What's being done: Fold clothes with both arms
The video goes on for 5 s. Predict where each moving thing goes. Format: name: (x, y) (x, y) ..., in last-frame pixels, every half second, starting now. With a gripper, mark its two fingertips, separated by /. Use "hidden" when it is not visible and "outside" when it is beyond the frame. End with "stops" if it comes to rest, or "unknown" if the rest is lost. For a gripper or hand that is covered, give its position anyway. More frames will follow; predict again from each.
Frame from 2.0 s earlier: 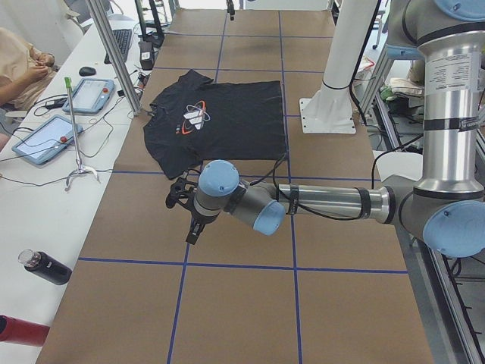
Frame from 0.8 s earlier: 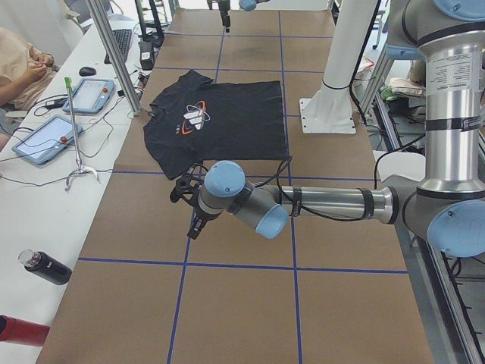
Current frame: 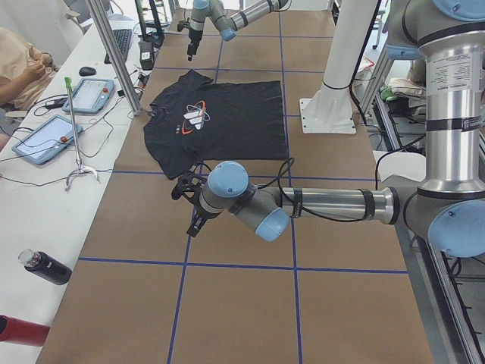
robot's left gripper: (192, 228)/(207, 205) (192, 228)/(207, 205) (193, 229)/(207, 206) (193, 230)/(207, 207) (193, 229)/(207, 206) (193, 230)/(208, 207) (194, 228)/(209, 205) (196, 226)/(210, 203) (194, 224)/(209, 202) (179, 194)/(191, 173) (166, 170)/(177, 153)
robot's right gripper: (191, 59)/(195, 53) (190, 67)/(194, 61) (190, 70)/(194, 64) (190, 71)/(193, 66) (191, 70)/(191, 69) (189, 68)/(189, 68) (186, 70)/(186, 70) (185, 84)/(185, 84) (186, 92)/(186, 92) (187, 94)/(190, 91) (207, 82)/(212, 77)

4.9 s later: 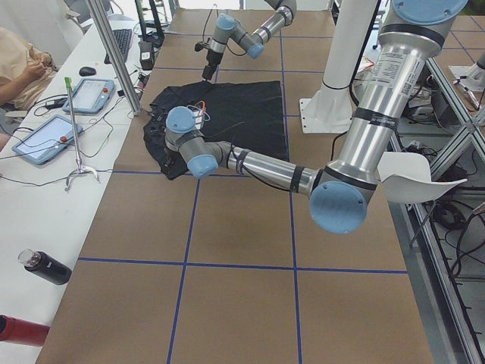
robot's left gripper: (167, 170)/(179, 152) (162, 178)/(171, 162) (167, 178)/(174, 166) (168, 177)/(173, 168) (171, 178)/(174, 171) (169, 179)/(172, 173) (167, 179)/(170, 174) (168, 173)/(168, 173) (168, 146)/(168, 146) (173, 122)/(173, 122) (172, 118)/(172, 118)
robot's right gripper: (204, 83)/(210, 79) (220, 73)/(224, 69) stops

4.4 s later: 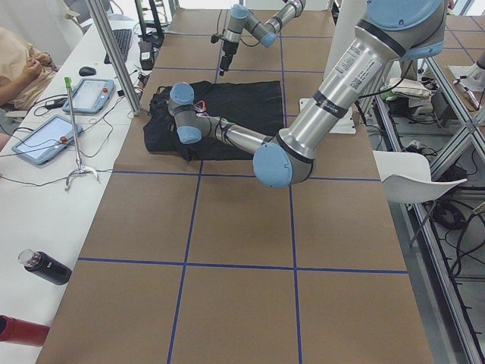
robot's left gripper: (172, 125)/(172, 125) (173, 118)/(173, 118) (172, 118)/(172, 117) (173, 118)/(174, 110) (182, 113)/(183, 103) (198, 117)/(200, 104) (205, 112)/(206, 99) stops
robot's right gripper: (221, 75)/(226, 70) (221, 75)/(225, 70) (220, 76)/(225, 71) (221, 76)/(226, 72) (228, 76)/(234, 73) (251, 73)/(259, 70) (269, 79)/(276, 75) (274, 82)/(280, 78) (277, 83)/(280, 81) (279, 82)/(279, 82) (279, 79)/(279, 79)

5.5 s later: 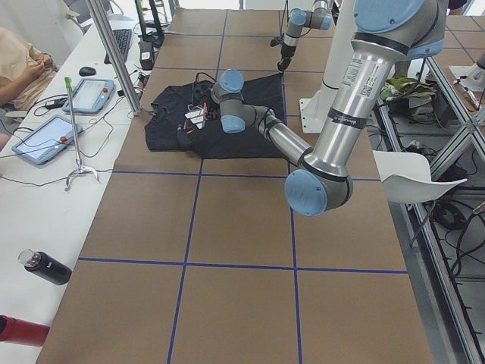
robot's left gripper: (218, 118)/(218, 103) (255, 135)/(251, 121) (274, 152)/(269, 140) (285, 157)/(281, 148) (290, 158)/(286, 150) (290, 158)/(287, 151) (291, 158)/(288, 151) (290, 157)/(288, 153) (291, 150)/(291, 150) (299, 137)/(299, 137) (299, 117)/(299, 117)
robot's right gripper: (284, 74)/(284, 74) (290, 74)/(290, 74) (290, 74)/(290, 74) (290, 74)/(290, 74) (290, 74)/(290, 74) (290, 74)/(290, 74) (290, 74)/(290, 74) (289, 74)/(290, 74) (289, 73)/(289, 73) (290, 68)/(290, 68) (288, 63)/(289, 63)

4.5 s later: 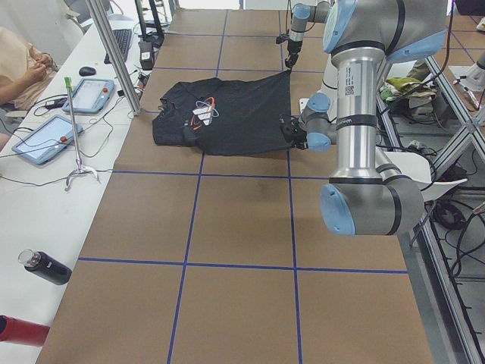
black printed T-shirt: (227, 115) (221, 114) (216, 114) (211, 114) (207, 113) (202, 113) (202, 114) stops
robot's left gripper: (299, 136)/(299, 136) (298, 116)/(298, 116) (277, 105)/(276, 105) (241, 112)/(241, 112) (214, 117)/(214, 117) (198, 118)/(198, 118) (185, 129)/(185, 129) (177, 139)/(177, 139) (170, 143)/(170, 143) (169, 147)/(169, 142) (168, 144)/(168, 135)
robot's right gripper: (290, 68)/(290, 68) (288, 62)/(288, 62) (266, 55)/(266, 55) (239, 49)/(239, 49) (219, 45)/(219, 45) (208, 48)/(208, 48) (197, 57)/(198, 57) (192, 65)/(192, 64) (190, 70)/(191, 69) (187, 72)/(193, 68) (204, 72)/(211, 68)

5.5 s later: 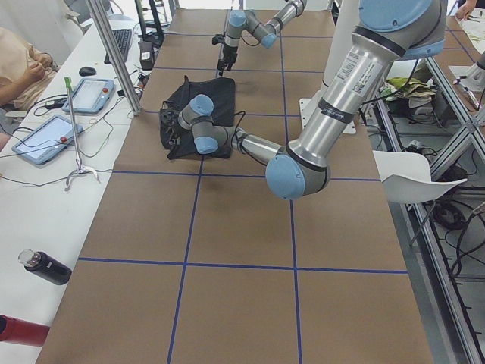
black printed T-shirt: (201, 118) (201, 118) (205, 117) (210, 115) (215, 113) (226, 112) (237, 111) (242, 111) stops
robot's left gripper: (168, 142)/(168, 133) (169, 141)/(168, 132) (169, 140)/(169, 131) (169, 139)/(169, 130) (170, 132)/(170, 123) (177, 121)/(176, 111) (187, 119)/(186, 109) (203, 131)/(200, 122) (216, 148)/(213, 140) (223, 151)/(219, 144) (225, 153)/(222, 146)
robot's right gripper: (224, 76)/(231, 71) (228, 81)/(235, 76) (230, 82)/(234, 79) (234, 78)/(234, 77) (258, 74)/(258, 74) (294, 77)/(295, 77) (298, 81)/(304, 76) (267, 71)/(277, 67) (252, 72)/(262, 69) (247, 73)/(258, 71) (246, 73)/(257, 71)

